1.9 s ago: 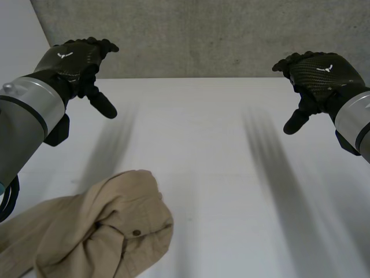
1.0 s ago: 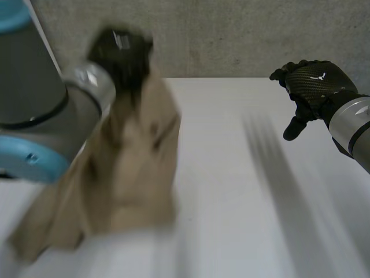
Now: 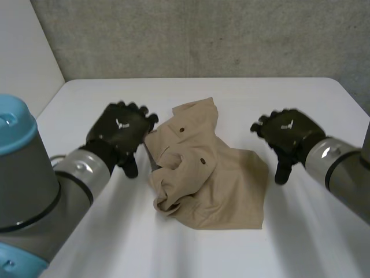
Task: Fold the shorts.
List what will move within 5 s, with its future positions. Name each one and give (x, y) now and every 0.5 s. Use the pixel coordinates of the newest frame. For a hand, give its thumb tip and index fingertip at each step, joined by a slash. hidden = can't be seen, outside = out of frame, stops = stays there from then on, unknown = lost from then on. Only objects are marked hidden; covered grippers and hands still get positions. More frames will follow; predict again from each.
khaki shorts: (205, 172) (205, 172) (151, 129) (176, 130) (192, 182) (192, 182) (192, 182) (190, 173) (190, 167) (191, 158) (192, 168)
left robot hand: (133, 175)/(156, 119) (150, 196)/(175, 148) (75, 72)/(79, 46) (225, 132)/(249, 103) (161, 149)/(188, 94) (133, 230)/(154, 185) (126, 228)/(145, 185) (125, 235)/(145, 191) (123, 217)/(138, 184) (108, 173)/(117, 154) (106, 174)/(115, 158)
right robot hand: (280, 182)/(253, 129) (260, 226)/(239, 181) (268, 210)/(250, 167) (288, 193)/(277, 148) (302, 184)/(287, 139) (279, 244)/(256, 209) (272, 246)/(254, 217) (271, 207)/(259, 189) (272, 193)/(263, 176) (280, 172)/(273, 155) (289, 177)/(279, 162)

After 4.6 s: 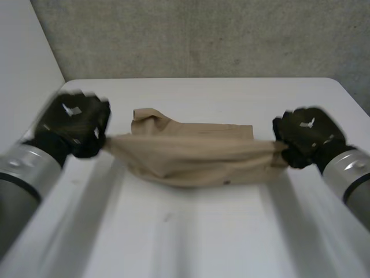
khaki shorts: (191, 152) (193, 172) (197, 169) (197, 149) (197, 148) (198, 147) (199, 148) (207, 153) (214, 157) (216, 159) (216, 162)
left robot hand: (95, 151)/(104, 133) (108, 180)/(118, 164) (124, 148)/(132, 136) (142, 119)/(149, 107) (141, 128)/(152, 91) (139, 147)/(154, 95) (136, 180)/(152, 129) (134, 174)/(149, 121) (131, 168)/(145, 114) (179, 145)/(196, 92) (194, 166)/(206, 120)
right robot hand: (287, 157)/(279, 141) (290, 182)/(279, 167) (285, 162)/(273, 147) (268, 137)/(260, 122) (273, 142)/(263, 111) (275, 155)/(264, 118) (264, 182)/(252, 157) (235, 187)/(210, 160) (206, 192)/(167, 162) (235, 143)/(217, 97) (242, 155)/(229, 115)

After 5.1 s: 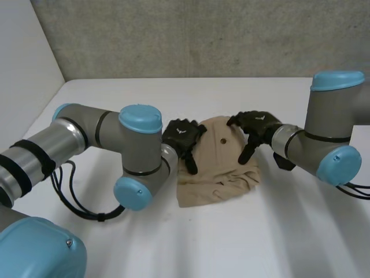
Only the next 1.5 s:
left robot hand: (194, 172)/(205, 129) (184, 191)/(193, 148) (144, 102)/(151, 37) (108, 112)/(112, 45)
right robot hand: (241, 162)/(228, 123) (242, 177)/(225, 140) (286, 88)/(285, 24) (297, 108)/(294, 44)

